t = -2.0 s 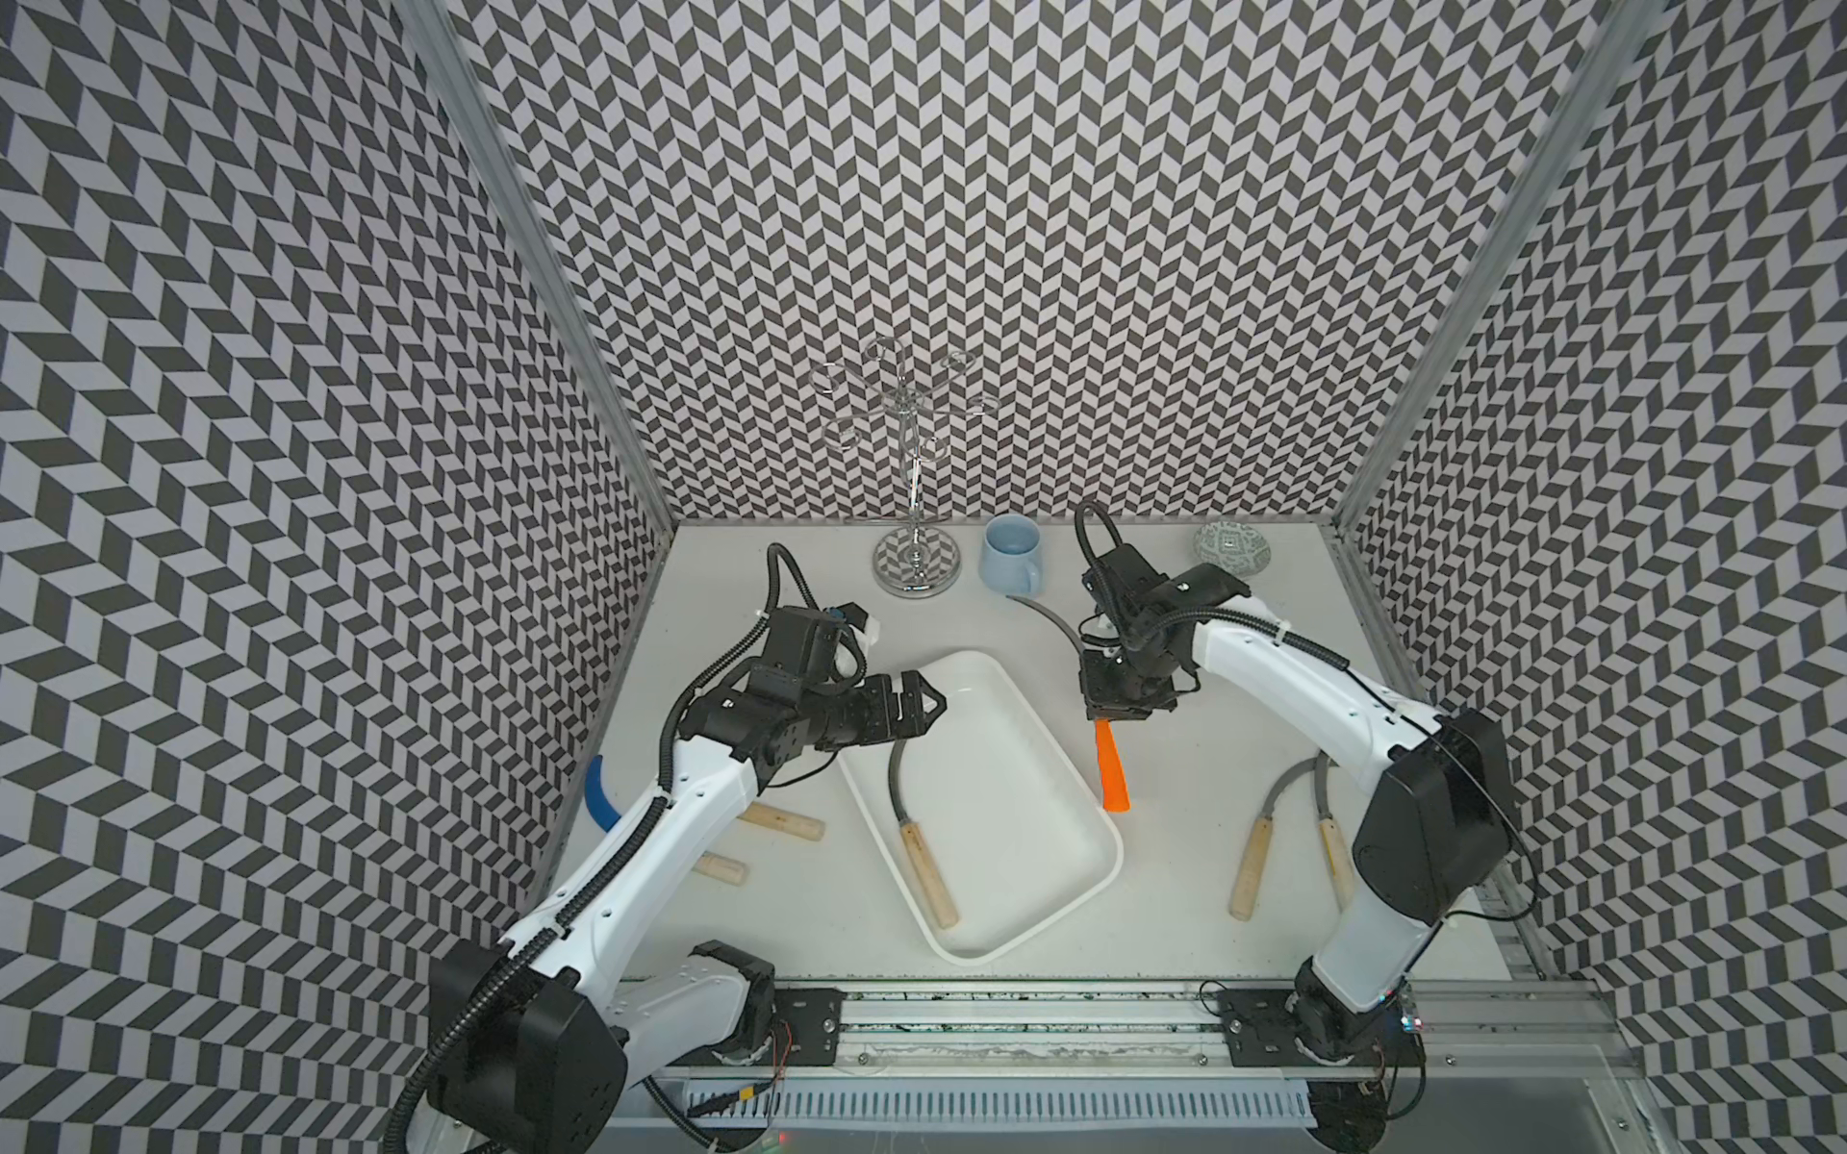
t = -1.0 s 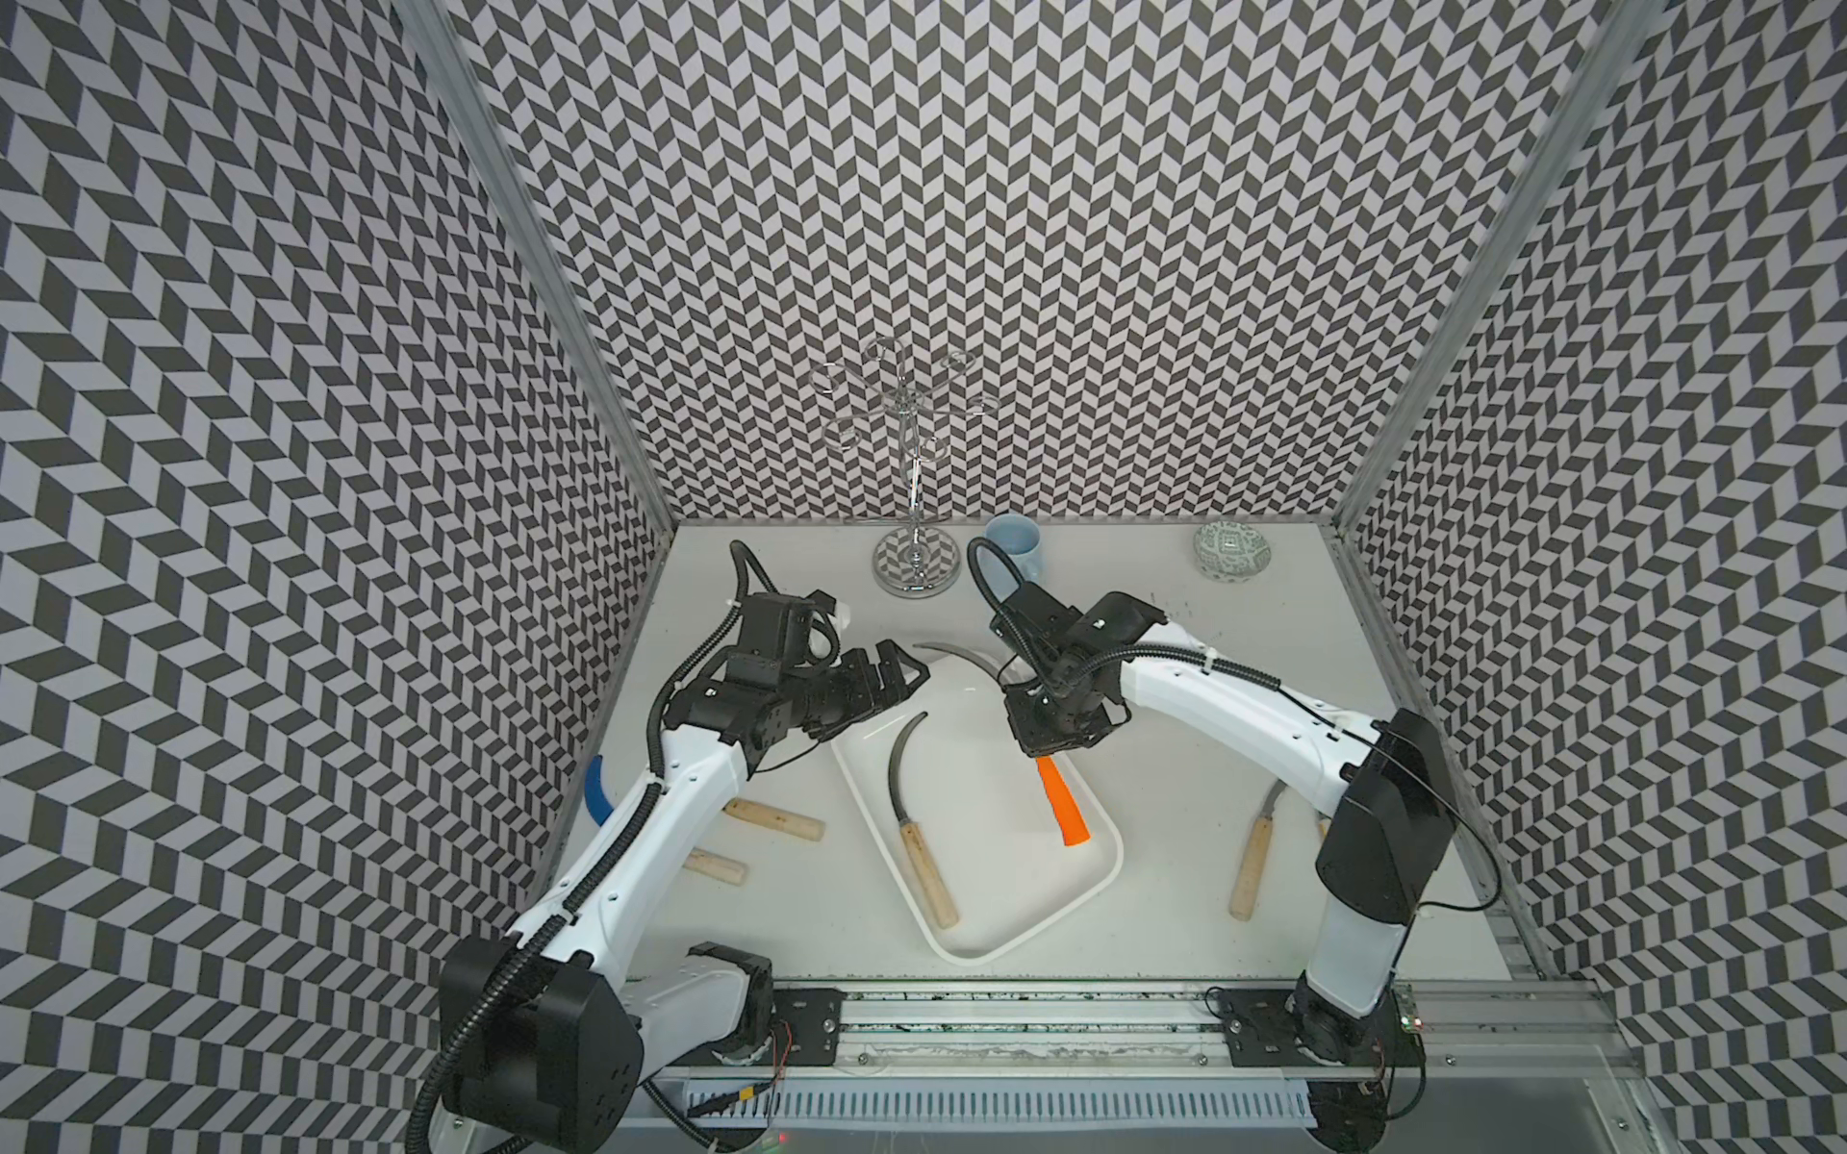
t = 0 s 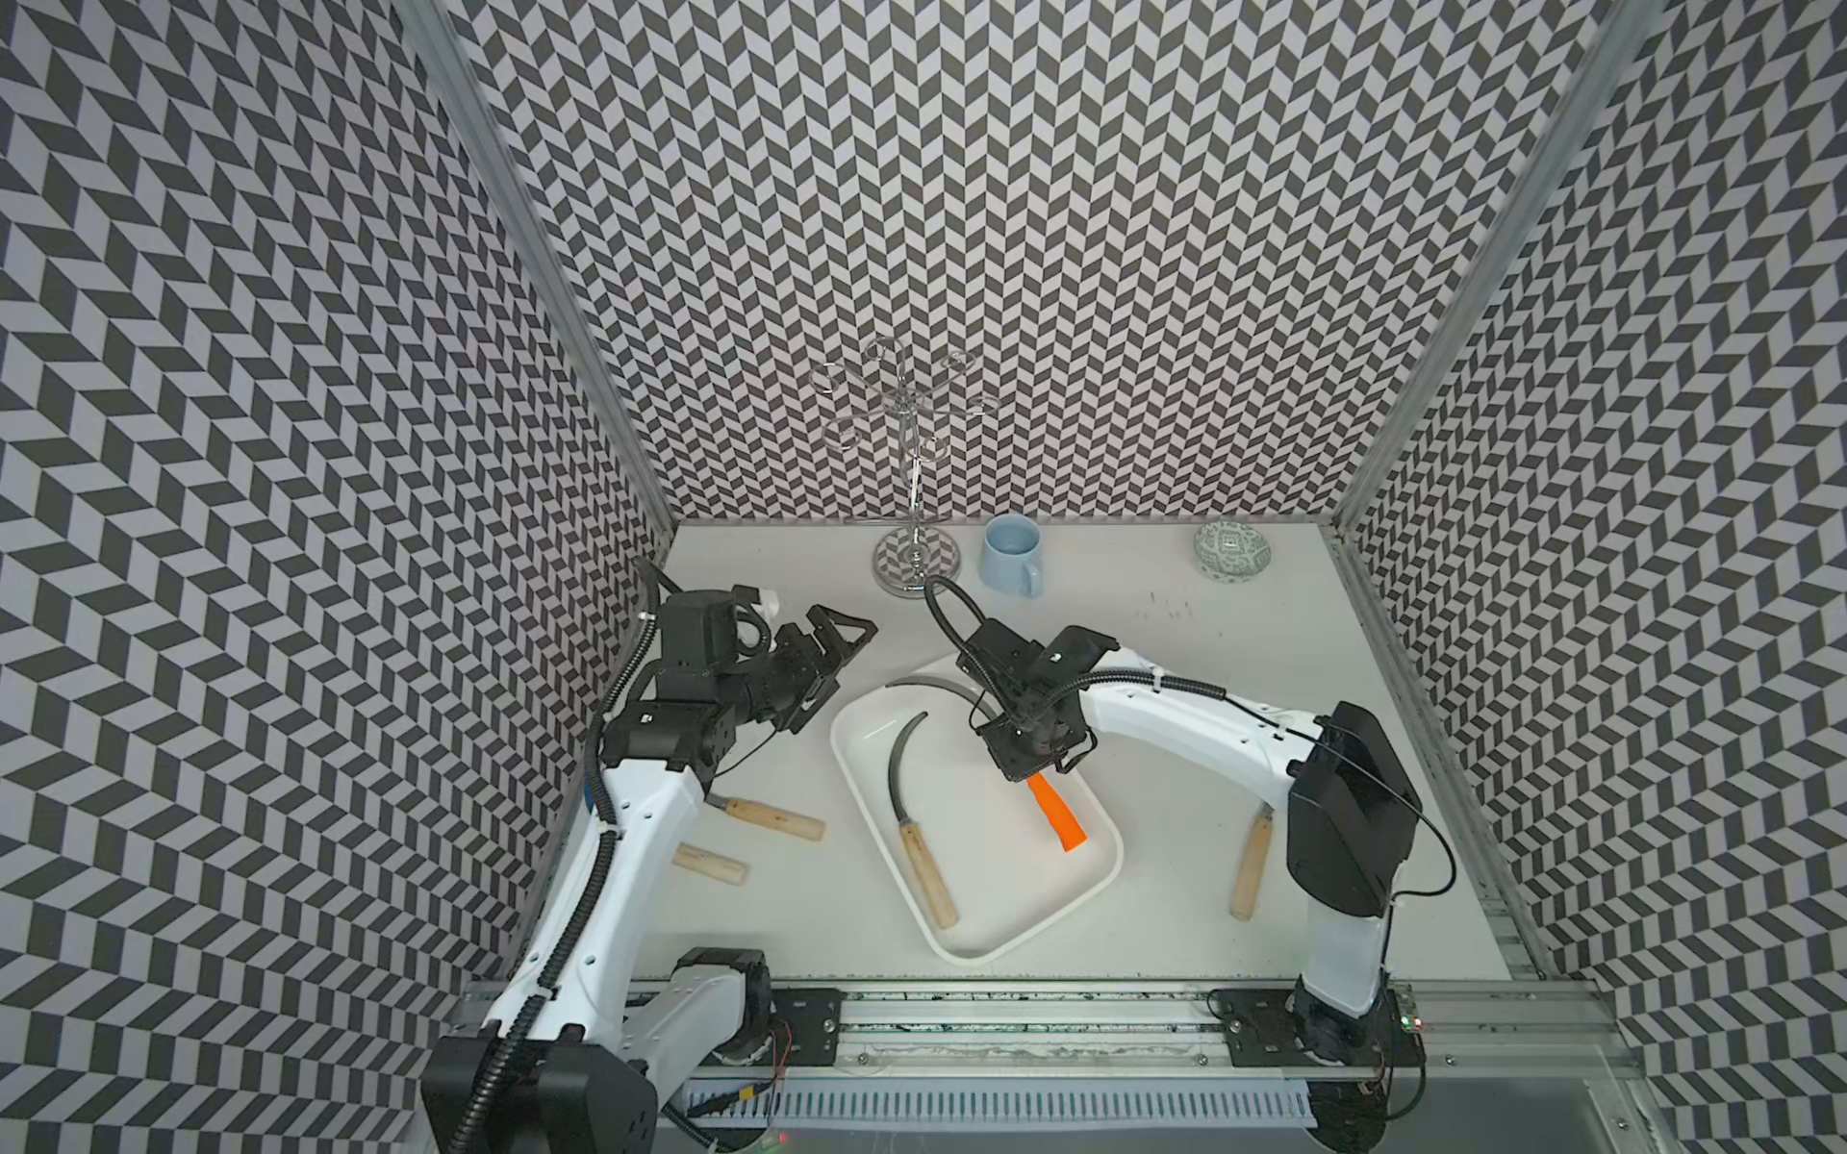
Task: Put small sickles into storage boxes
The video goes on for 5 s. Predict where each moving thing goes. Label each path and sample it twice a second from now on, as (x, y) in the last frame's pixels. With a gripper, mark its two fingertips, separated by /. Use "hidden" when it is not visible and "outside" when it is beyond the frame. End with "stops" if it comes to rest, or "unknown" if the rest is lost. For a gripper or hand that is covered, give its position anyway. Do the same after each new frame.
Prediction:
robot's left gripper: (839, 680)/(875, 628) (846, 681)/(881, 628) (850, 680)/(884, 626) (851, 678)/(885, 625) (851, 678)/(884, 625) (851, 678)/(884, 625) (851, 678)/(884, 625) (854, 686)/(885, 631) (854, 686)/(884, 632) (848, 693)/(881, 638) (849, 719)/(887, 662)
robot's right gripper: (1015, 762)/(1025, 757) (1022, 781)/(1032, 775) (1018, 782)/(1028, 777) (1026, 788)/(1036, 782) (1030, 786)/(1040, 781) (1031, 791)/(1041, 784) (1027, 792)/(1042, 784) (1021, 795)/(1047, 780) (1020, 785)/(1049, 769) (1003, 757)/(1048, 734) (1014, 732)/(1089, 705)

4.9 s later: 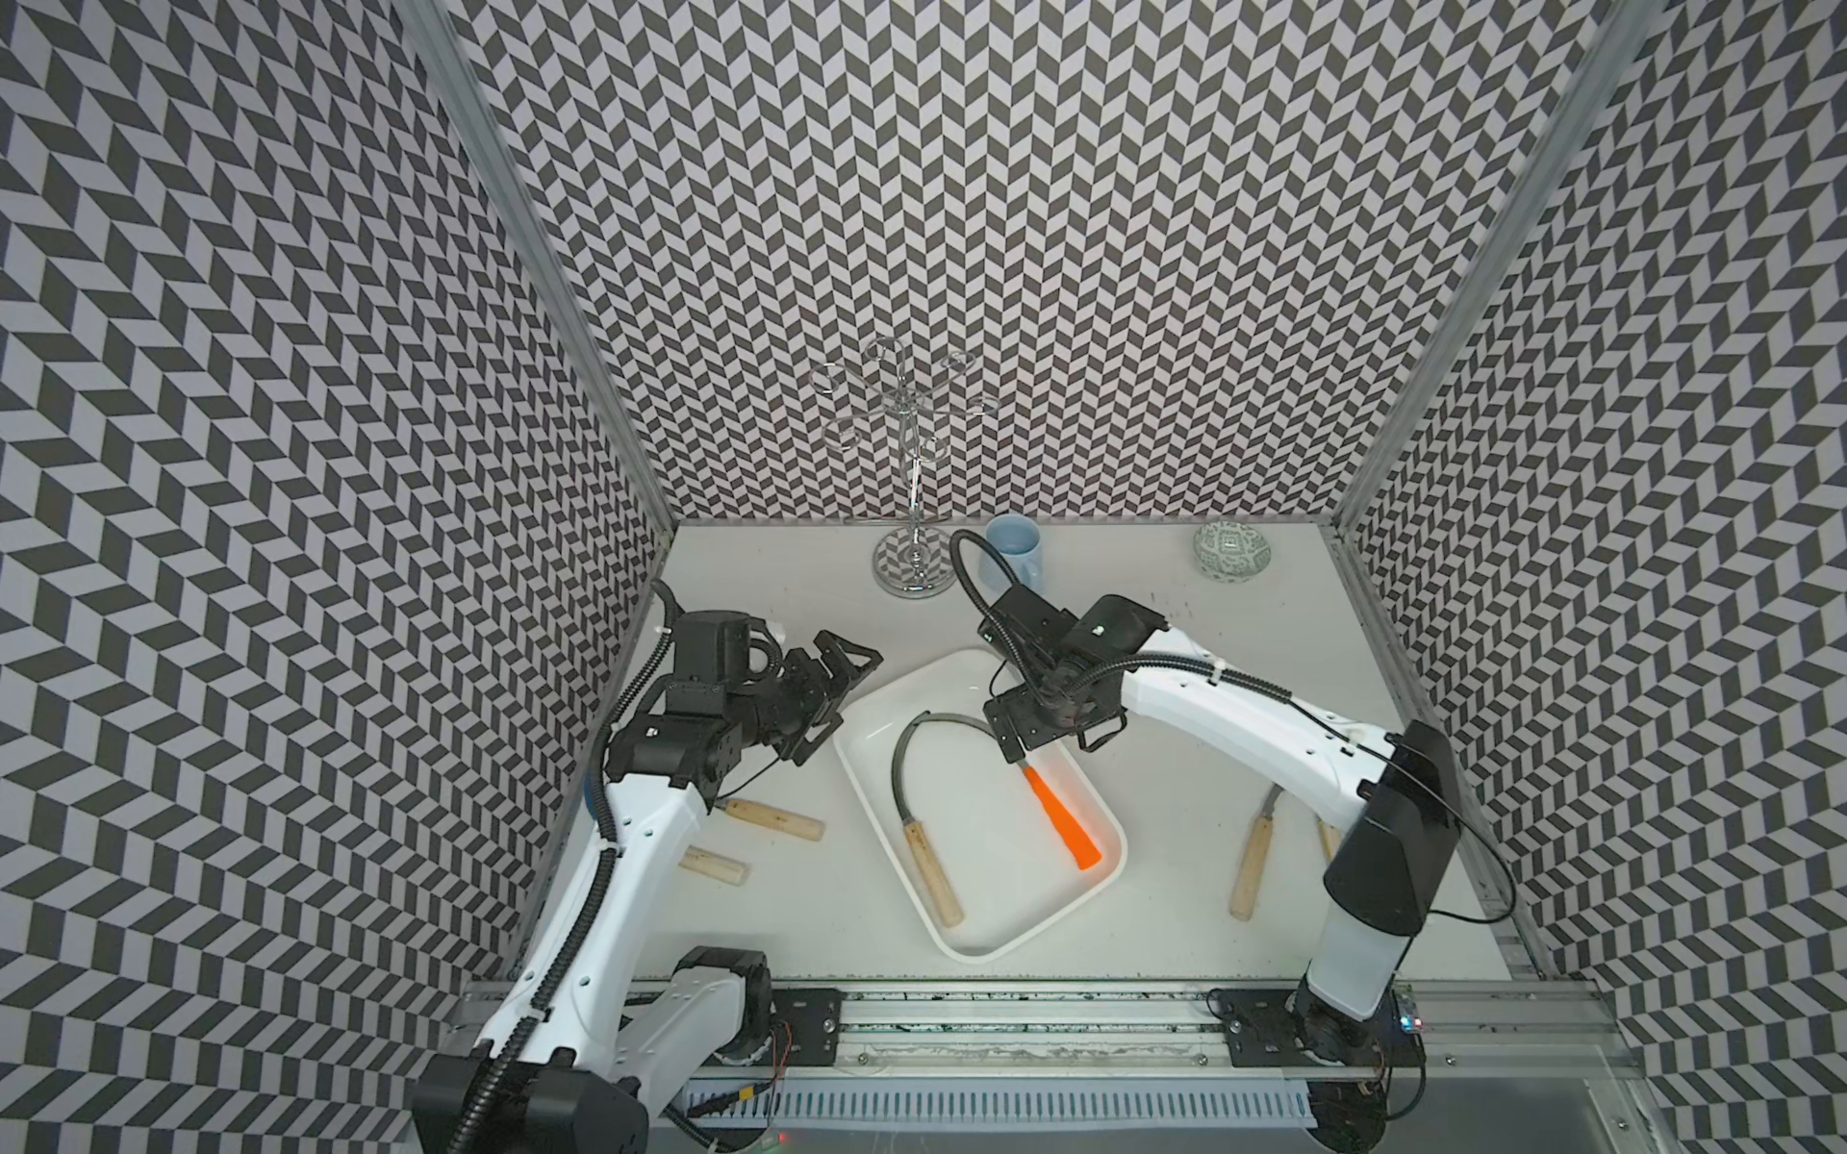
robot's left gripper: (843, 714)/(881, 657) (844, 748)/(885, 689) (816, 795)/(857, 722) (745, 797)/(780, 719) (717, 796)/(748, 729) (712, 812)/(740, 751) (725, 821)/(749, 771) (734, 823)/(754, 777) (738, 831)/(757, 787) (742, 835)/(758, 796) (742, 832)/(755, 803)
robot's right gripper: (1007, 738)/(1079, 708) (1051, 734)/(1127, 712) (1069, 774)/(1134, 737) (1057, 777)/(1117, 737) (1054, 791)/(1114, 752) stops

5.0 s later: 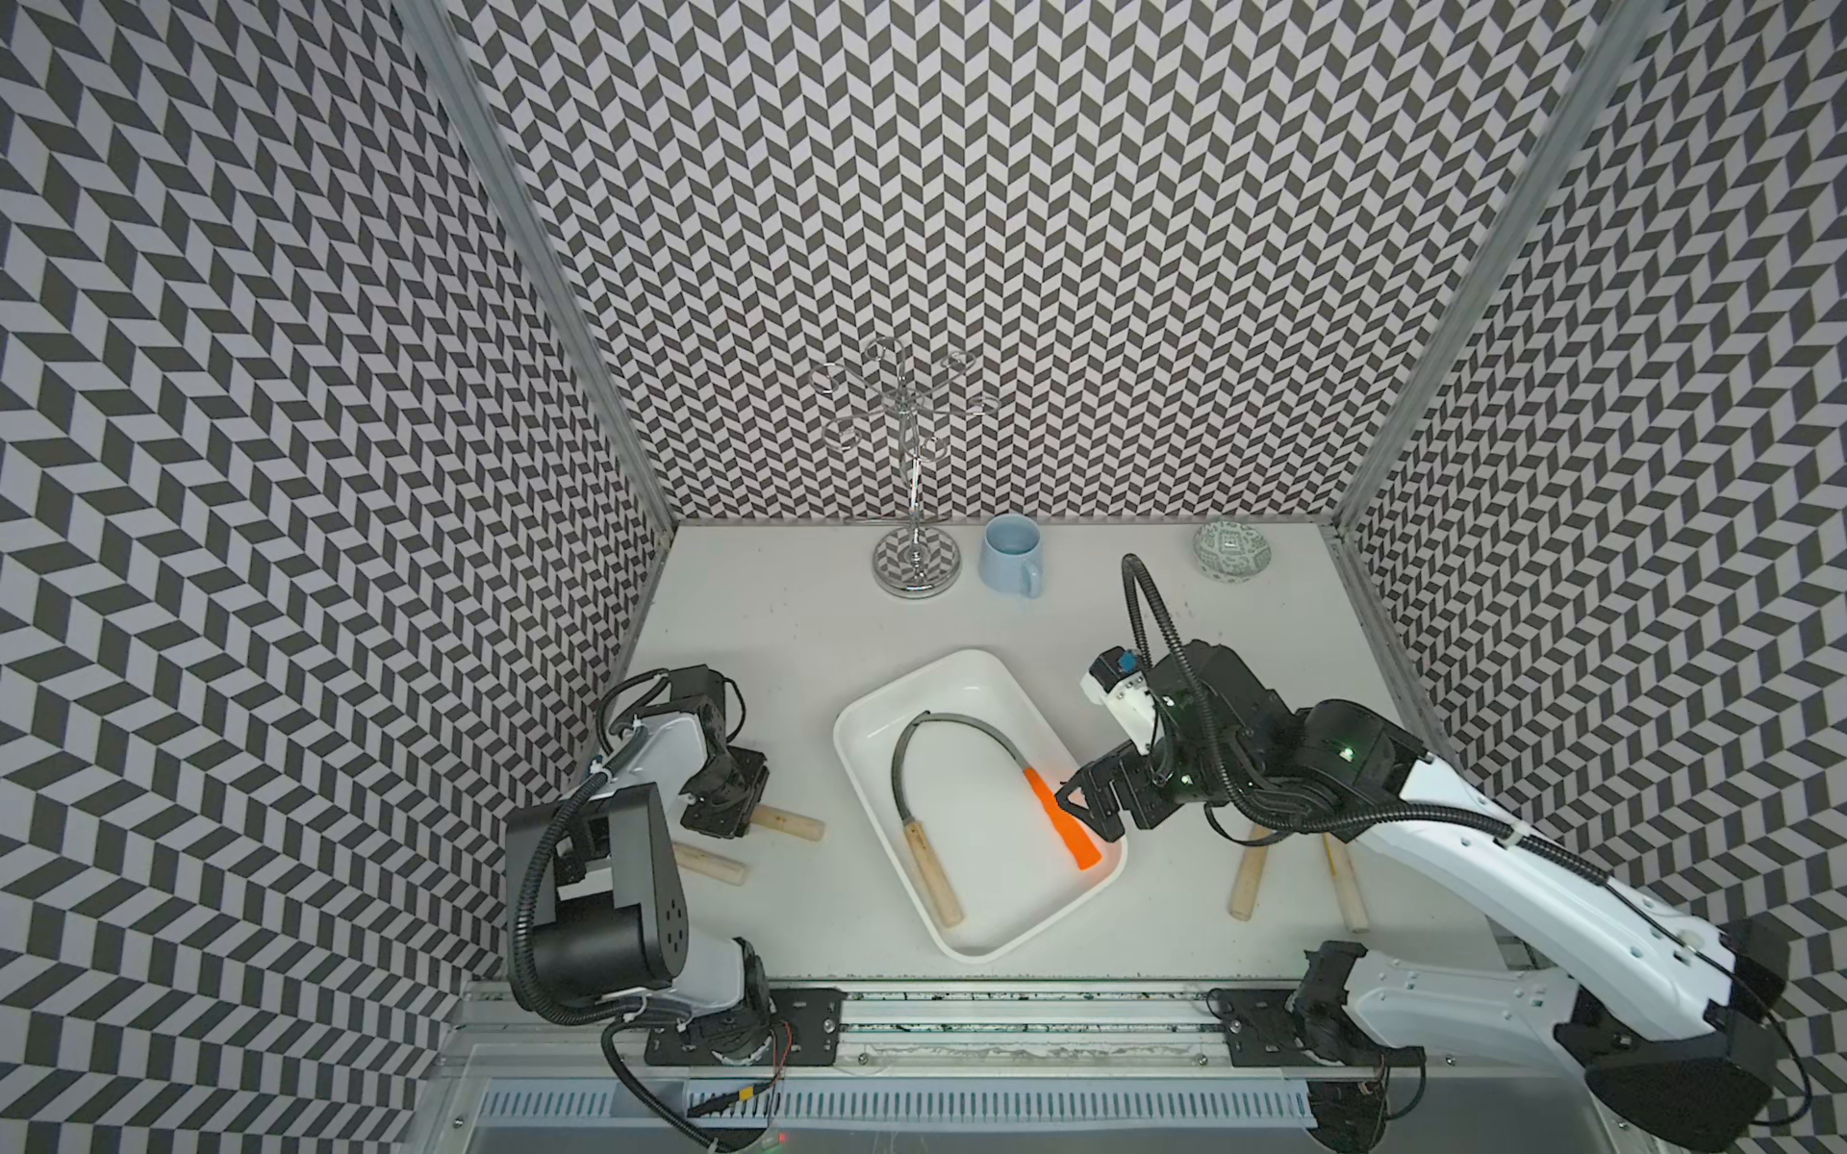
wooden-handled sickle: (727, 799) (725, 805) (724, 802) (722, 794) (720, 778) (719, 765) (719, 765) (752, 753) (788, 741) (837, 736) (903, 753)
robot's left gripper: (742, 832)/(755, 803) (744, 831)/(753, 810) (743, 829)/(751, 812) (738, 820)/(746, 803) (737, 809)/(747, 794) (727, 790)/(738, 773) (729, 790)/(740, 773) (771, 762)/(784, 746) (794, 765)/(808, 750) (838, 758)/(853, 743) (903, 772)/(918, 759)
robot's right gripper: (1059, 801)/(1119, 760) (1060, 799)/(1121, 758) (1060, 799)/(1121, 759) (1060, 800)/(1121, 760) (1061, 801)/(1122, 760) (1059, 799)/(1121, 759) (1057, 799)/(1120, 759) (1058, 798)/(1122, 758) (1062, 789)/(1127, 750) (1062, 786)/(1129, 747) (1079, 758)/(1153, 727)

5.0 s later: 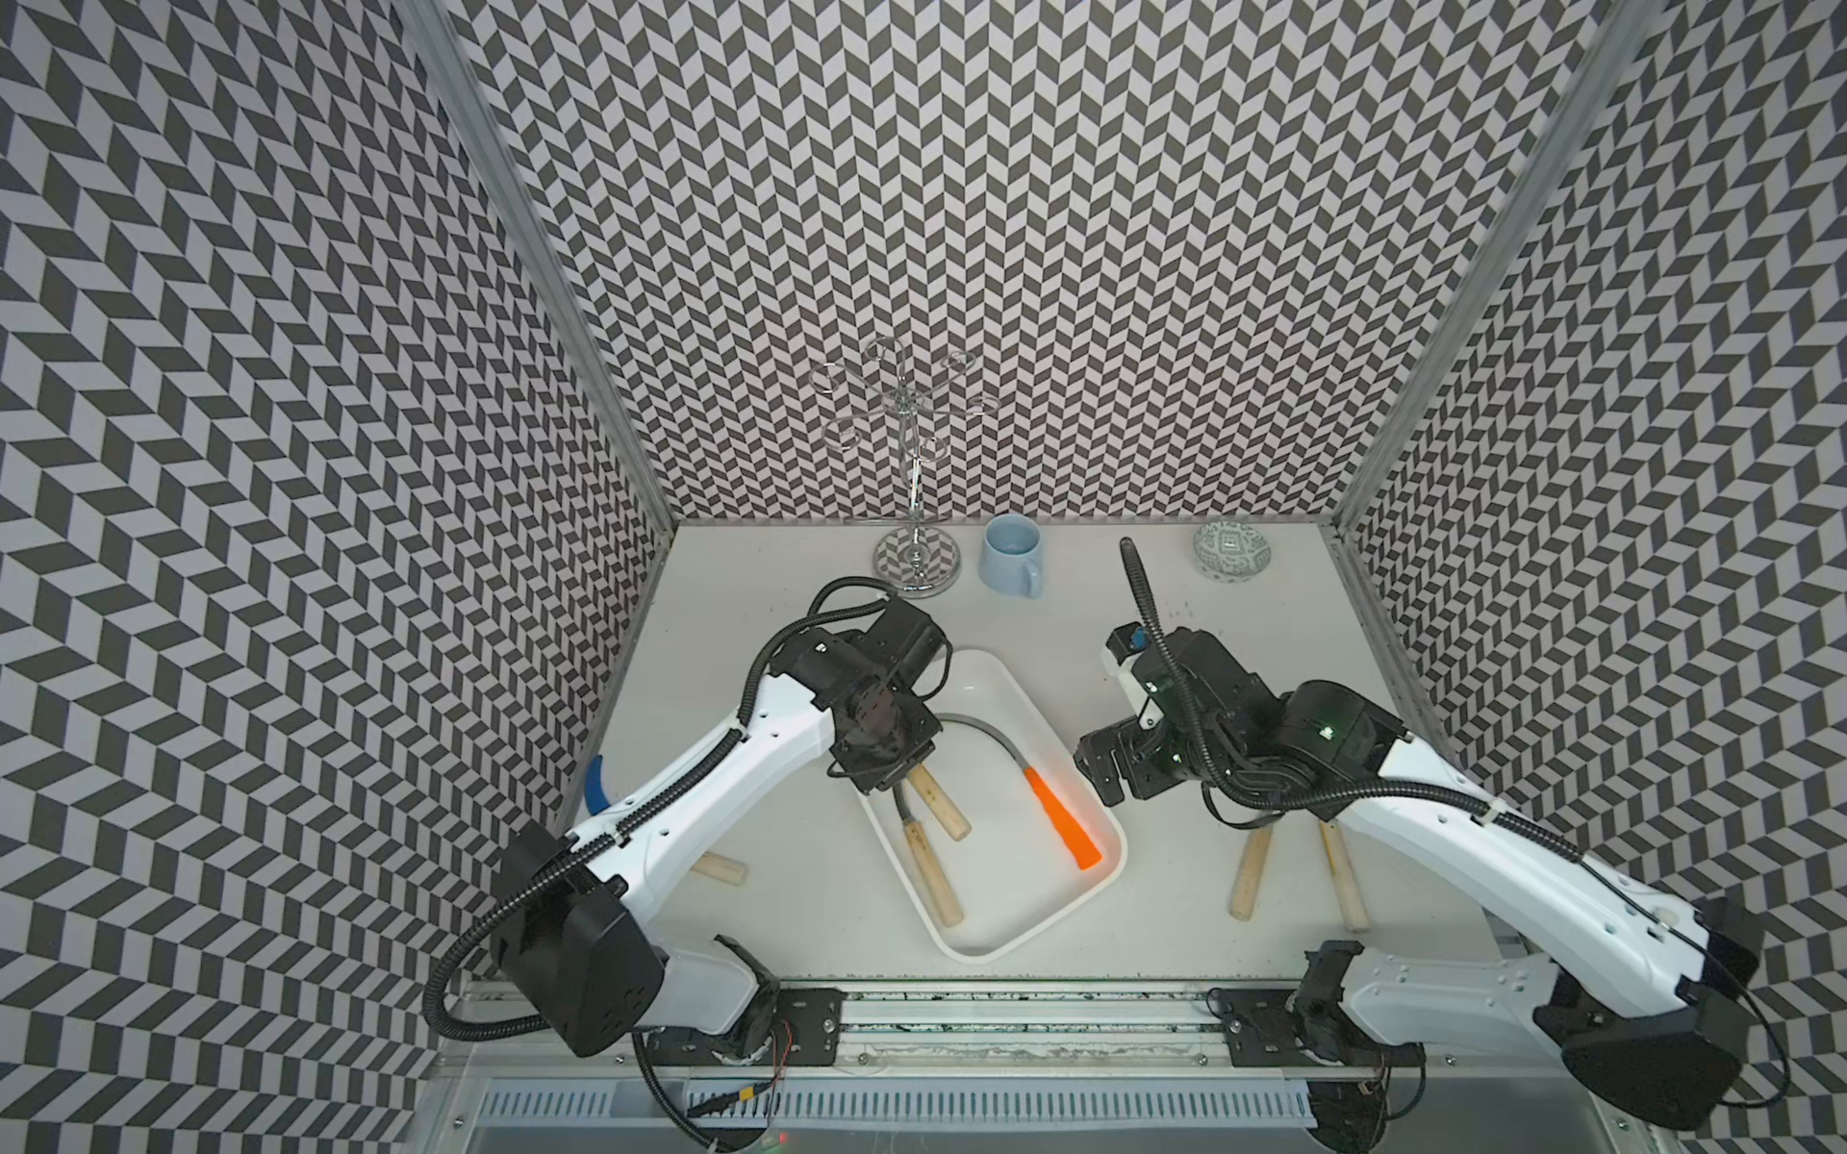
wooden-handled sickle: (903, 753) (945, 781) (968, 806) (967, 823) (959, 825) (952, 827) stops
robot's left gripper: (903, 772)/(918, 759) (950, 790)/(966, 779) (977, 821)/(993, 810) (968, 846)/(984, 835) (955, 849)/(970, 838) (950, 844)/(966, 834) (946, 853)/(961, 843) stops
robot's right gripper: (1079, 758)/(1153, 727) (1107, 739)/(1185, 720) (1111, 749)/(1189, 730) stops

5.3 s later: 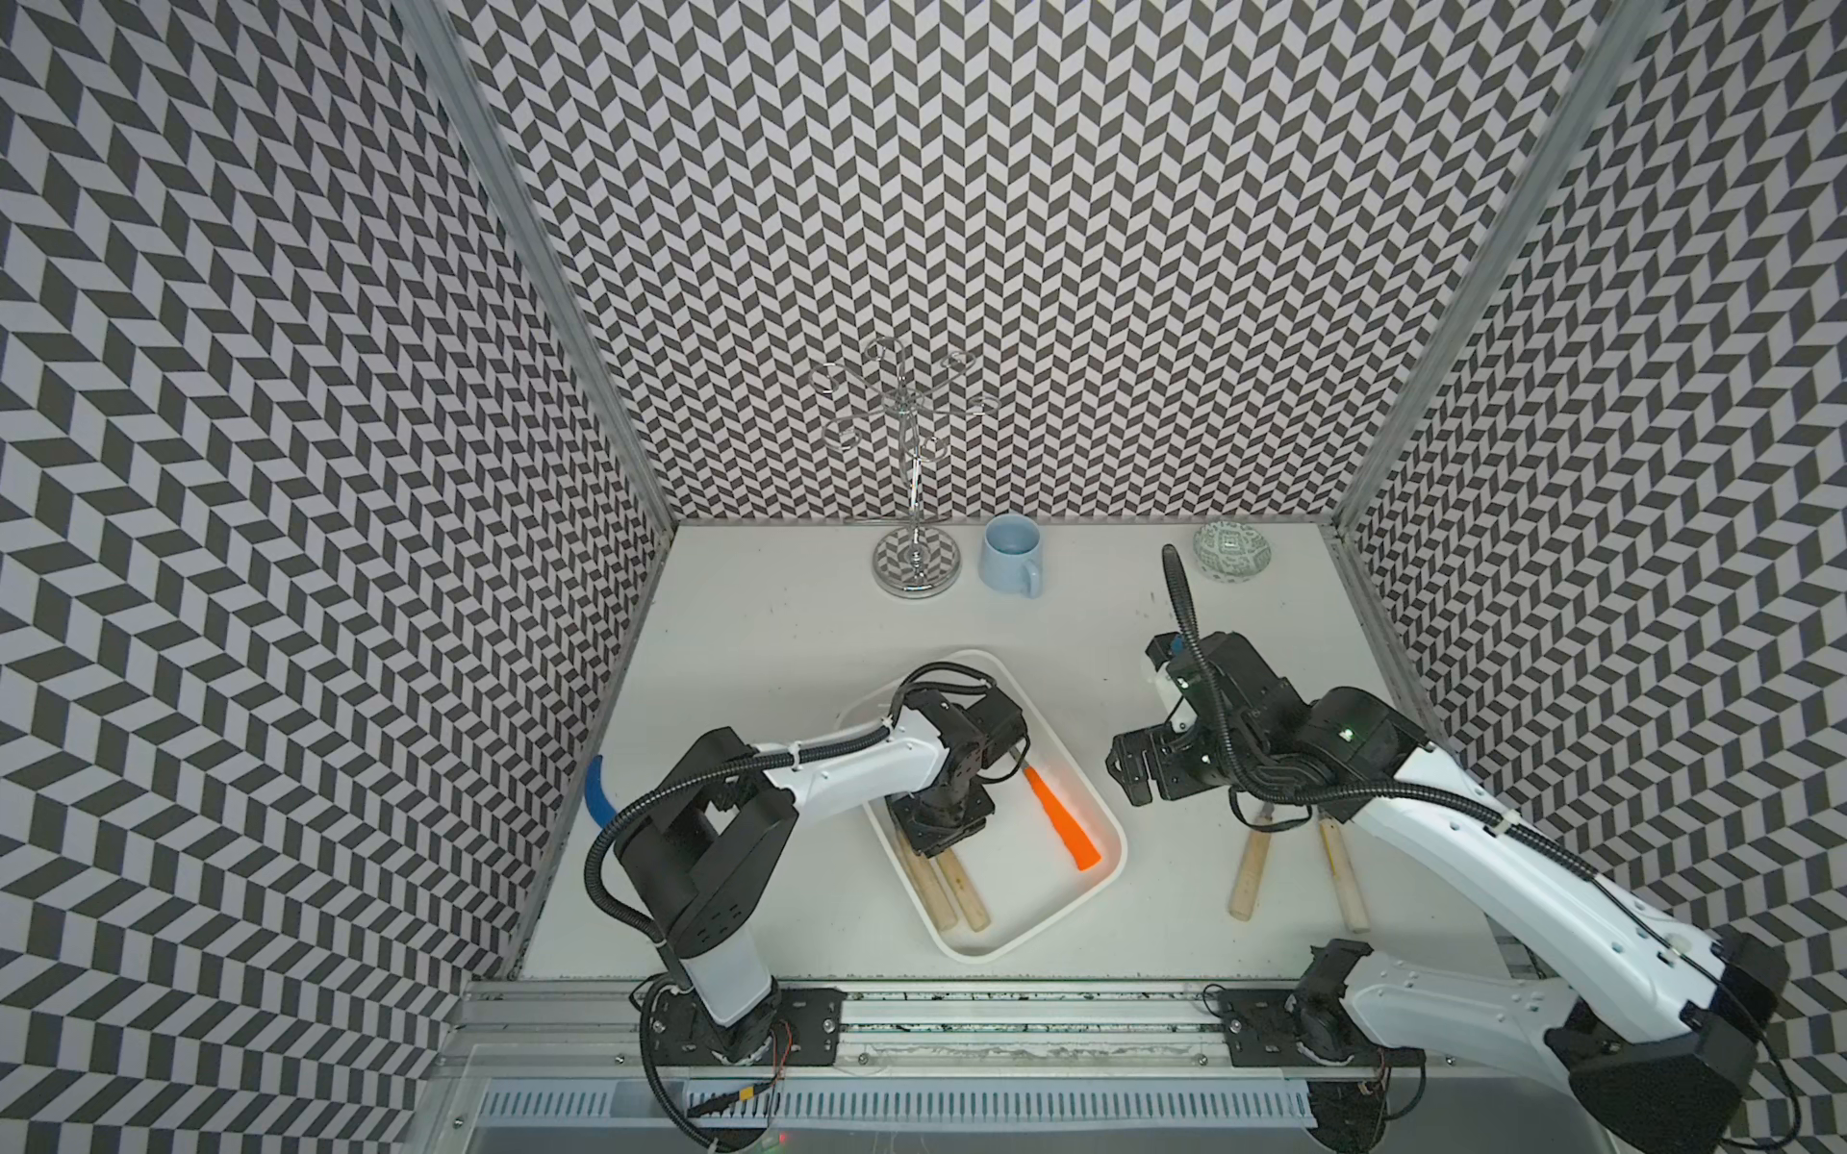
robot's left gripper: (935, 850)/(957, 837) (943, 843)/(966, 830) (947, 821)/(980, 807) (918, 760)/(983, 747) (928, 721)/(1008, 724) (944, 688)/(1019, 711) (971, 684)/(1037, 725) stops
robot's right gripper: (1110, 765)/(1186, 744) (1110, 765)/(1185, 745) (1118, 749)/(1196, 735) (1123, 765)/(1203, 768) (1166, 786)/(1248, 808) (1207, 806)/(1286, 845) (1218, 822)/(1289, 859) (1218, 815)/(1276, 849) (1227, 818)/(1273, 846) (1235, 827)/(1272, 850) (1239, 831)/(1270, 850)

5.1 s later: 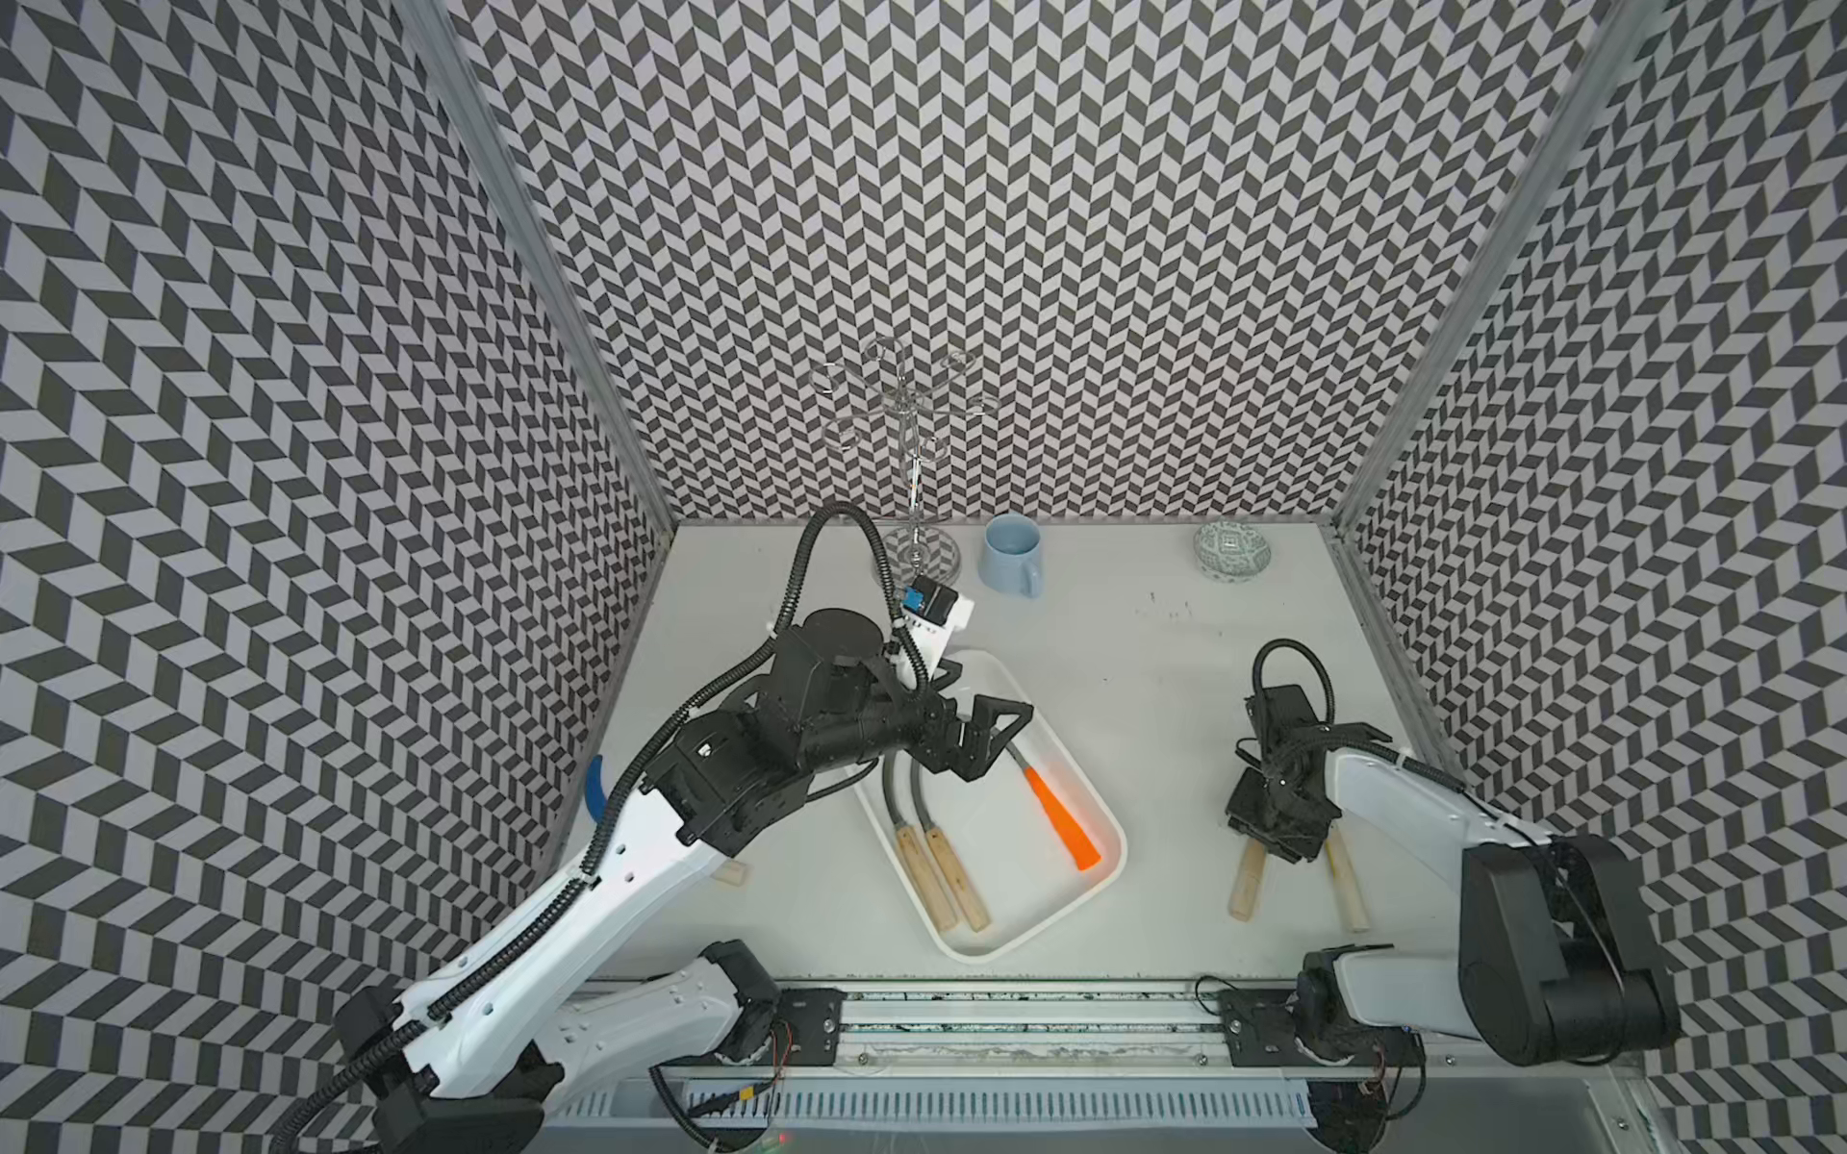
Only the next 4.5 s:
wooden-handled sickle: (1267, 834) (1262, 827) (1257, 819) (1247, 800) (1231, 772) (1211, 739) (1197, 741) (1186, 730) (1157, 726) (1126, 724)
robot's left gripper: (965, 671)/(1031, 713) (958, 666)/(1025, 707) (947, 663)/(1016, 699) (942, 661)/(1012, 694) (925, 664)/(998, 689) (913, 664)/(987, 684) (896, 675)/(970, 687) (871, 690)/(942, 692) (869, 707)/(937, 704) (865, 731)/(930, 717)
robot's right gripper: (1240, 831)/(1268, 849) (1243, 830)/(1261, 842) (1241, 822)/(1257, 832) (1233, 805)/(1248, 814) (1221, 777)/(1235, 785) (1199, 744)/(1213, 750) (1184, 745)/(1200, 751) (1173, 733)/(1189, 737) (1158, 718)/(1175, 721) (1103, 716)/(1120, 715)

